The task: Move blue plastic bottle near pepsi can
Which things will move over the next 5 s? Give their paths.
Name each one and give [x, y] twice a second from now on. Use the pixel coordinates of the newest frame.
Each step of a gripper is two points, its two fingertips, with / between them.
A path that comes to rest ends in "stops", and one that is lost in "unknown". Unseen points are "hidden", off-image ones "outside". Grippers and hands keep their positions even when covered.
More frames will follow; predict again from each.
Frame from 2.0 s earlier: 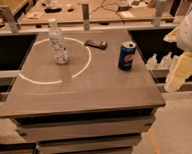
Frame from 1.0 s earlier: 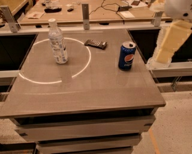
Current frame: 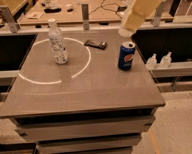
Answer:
robot gripper with yellow fingers: [125, 34]/[124, 0] [115, 24]/[118, 0] [114, 24]/[116, 0] [113, 24]/[116, 0] [113, 24]/[116, 0] [110, 24]/[113, 0] [100, 24]/[104, 0] [86, 29]/[91, 0] [78, 31]/[82, 0] [74, 32]/[78, 2] [71, 33]/[74, 5]

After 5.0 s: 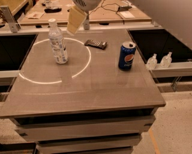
clear plastic water bottle: [58, 43] [58, 43] [58, 43] [58, 43] [58, 43] [58, 43] [58, 43] [59, 42] [60, 41] [61, 39] [64, 38]
robot gripper with yellow fingers: [71, 33]/[74, 5] [68, 31]/[72, 3] [60, 28]/[67, 2] [51, 28]/[60, 5] [45, 34]/[54, 13] [39, 36]/[50, 16] [37, 36]/[49, 17] [39, 37]/[50, 20] [43, 33]/[52, 20] [47, 29]/[53, 20] [50, 26]/[56, 18]

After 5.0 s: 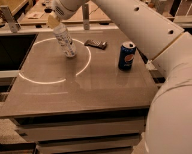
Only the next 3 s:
clear plastic water bottle: [64, 38] [74, 34] [84, 30] [95, 33] [100, 39] [103, 44] [104, 46]
robot gripper with yellow fingers: [50, 26]/[56, 18] [57, 20]/[64, 13] [70, 15]/[76, 8] [82, 17]/[89, 9] [90, 22]/[96, 15] [94, 26]/[101, 19] [96, 28]/[103, 20]

